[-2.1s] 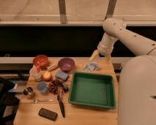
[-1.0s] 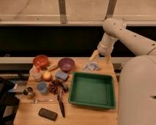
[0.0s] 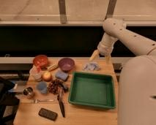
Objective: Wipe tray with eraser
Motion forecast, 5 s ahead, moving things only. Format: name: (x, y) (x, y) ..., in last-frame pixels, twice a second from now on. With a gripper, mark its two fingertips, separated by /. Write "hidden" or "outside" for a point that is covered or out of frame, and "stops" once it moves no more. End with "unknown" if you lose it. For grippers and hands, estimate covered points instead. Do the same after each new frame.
robot's right gripper: (92, 63)/(108, 65) (86, 63)/(103, 62) (71, 72)/(87, 67) (66, 80)/(81, 72) (62, 86)/(76, 76) (49, 102)/(64, 90) (46, 104)/(62, 92) (40, 113)/(56, 99) (39, 119)/(54, 103) (39, 121)/(54, 105) (40, 122)/(55, 106)

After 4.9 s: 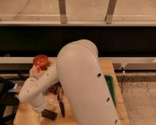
black eraser: (48, 114) (51, 113) (52, 111) (54, 101) (62, 90) (68, 87) (72, 86) (82, 84) (92, 85) (88, 82) (81, 83)
robot's right gripper: (39, 122)/(54, 106) (44, 119)/(55, 108) (50, 112)/(53, 109) (51, 102)/(52, 101) (62, 88)/(63, 88) (67, 85)/(68, 85) (71, 85)/(72, 85) (83, 81)/(84, 80) (92, 84)/(93, 84) (89, 82)/(90, 82) (81, 83)/(82, 83)

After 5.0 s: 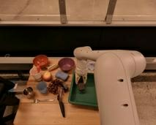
black eraser: (81, 83) (87, 87) (91, 86) (82, 83) (81, 85) (90, 87) (92, 88) (79, 88) (73, 92) (83, 95) (87, 92)
green tray: (92, 90) (92, 90) (92, 90) (92, 90) (92, 90) (92, 90) (92, 90) (91, 90) (85, 91) stops
robot's right gripper: (81, 83)/(82, 83) (88, 87)/(89, 87) (93, 85)/(94, 85) (82, 82)/(83, 82) (81, 85)/(82, 85) (93, 88)/(94, 88) (93, 86)/(94, 86) (78, 87)/(79, 87) (71, 92)/(72, 92) (82, 94)/(83, 94) (87, 91)/(88, 91)

